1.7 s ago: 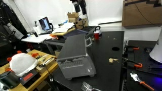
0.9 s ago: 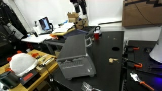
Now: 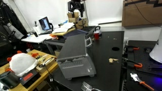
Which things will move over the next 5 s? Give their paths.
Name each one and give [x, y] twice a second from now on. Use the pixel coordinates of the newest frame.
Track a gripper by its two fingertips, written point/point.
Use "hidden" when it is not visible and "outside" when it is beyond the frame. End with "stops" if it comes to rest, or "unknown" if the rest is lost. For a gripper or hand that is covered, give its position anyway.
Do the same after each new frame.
gripper: [81, 17]/[74, 17] [83, 20]/[75, 20] [88, 19]/[80, 20] [91, 19]/[84, 20] [95, 20]/[88, 20] [97, 21]/[91, 21] [97, 21]/[91, 22] [97, 23]/[91, 24] [98, 24]/[93, 24] [99, 25]/[94, 25] [99, 25]/[94, 25]

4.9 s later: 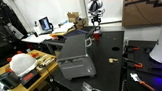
gripper: [99, 25]/[94, 25] [100, 26]/[95, 26] [100, 25]/[95, 26] [102, 25]/[97, 26] [103, 27]/[97, 28] [104, 30]/[98, 31] [104, 30]/[98, 31] [104, 31]/[98, 32] [104, 31]/[98, 32] stops

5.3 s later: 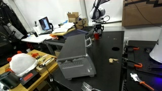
red plastic cup: [96, 35] [96, 35] [95, 36] [94, 37] [94, 38] [93, 39] [94, 40] stops
gripper: [102, 33]/[98, 34] [99, 34]/[98, 34] [97, 34]/[97, 34] [97, 35]/[96, 35] [96, 36]/[96, 36] [96, 37]/[95, 37] [96, 38]/[96, 38] [99, 39]/[97, 40] [101, 38]/[95, 39] [100, 35]/[94, 37] [99, 31]/[92, 31]

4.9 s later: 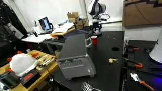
gripper: [99, 32]/[93, 33] [99, 27]/[92, 27] [98, 26]/[92, 26] [97, 26]/[93, 25] [99, 26]/[95, 24] [100, 26]/[95, 25] [99, 27]/[96, 26] [98, 27]/[97, 27] [98, 27]/[97, 27] [97, 26]/[96, 26] [98, 25]/[97, 25]

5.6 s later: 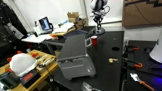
silver kettle with black handle: [100, 30] [99, 30] [99, 30] [98, 30] [98, 29] [98, 29] [97, 29] [96, 29] [96, 28] [96, 28] [97, 27]
gripper: [99, 25]/[98, 25] [99, 25]/[98, 25] [98, 25]/[97, 25] [97, 24]/[95, 24] [96, 23]/[95, 23] [96, 23]/[94, 24] [95, 24]/[94, 24] [94, 24]/[93, 24] [93, 24]/[92, 24] [94, 23]/[93, 23] [95, 23]/[93, 23]

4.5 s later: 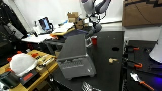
gripper: [94, 23]/[93, 23] [95, 23]/[93, 23] [94, 24]/[93, 24] [93, 24]/[92, 24] [93, 23]/[91, 24] [93, 24]/[91, 25] [93, 25]/[91, 25] [93, 25]/[91, 25] [94, 25]/[92, 25] [95, 26]/[93, 26] [96, 24]/[94, 24]

